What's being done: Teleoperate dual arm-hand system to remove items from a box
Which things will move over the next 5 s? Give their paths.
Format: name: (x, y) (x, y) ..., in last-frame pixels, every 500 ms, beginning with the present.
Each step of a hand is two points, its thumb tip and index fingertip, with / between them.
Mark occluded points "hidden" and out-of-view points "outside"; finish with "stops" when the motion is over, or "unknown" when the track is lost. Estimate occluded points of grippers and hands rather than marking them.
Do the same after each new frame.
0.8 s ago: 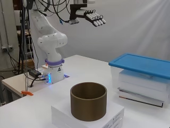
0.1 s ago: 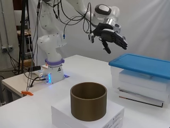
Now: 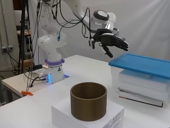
blue plastic lid: (147, 66) (148, 66) (149, 64) (151, 60) (155, 59) (163, 68) (163, 68) (163, 68) (163, 68) (165, 69) (166, 70)
five-fingered robot hand: (112, 57)/(128, 47) (111, 62)/(126, 58) (116, 55)/(129, 55) (117, 49)/(130, 45) (121, 42)/(134, 35) (132, 37)/(144, 26) (129, 43)/(140, 36) (126, 50)/(135, 45) (124, 56)/(133, 54) (130, 61)/(140, 59) (136, 67)/(147, 65)

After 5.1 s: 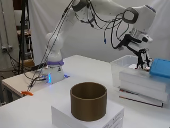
red and white snack packet: (146, 71) (146, 71) (146, 71) (146, 71) (146, 71) (147, 68) (143, 56) (140, 44) (115, 39) (86, 47) (88, 69)
five-fingered robot hand: (137, 68)/(149, 66) (146, 65)/(154, 62) (145, 47)/(158, 52) (142, 68)/(153, 72) (143, 68)/(154, 72) (144, 66)/(155, 70) (142, 55)/(150, 58) (139, 43)/(146, 45) (112, 38)/(118, 38) (86, 45)/(89, 47) (87, 48)/(93, 51)

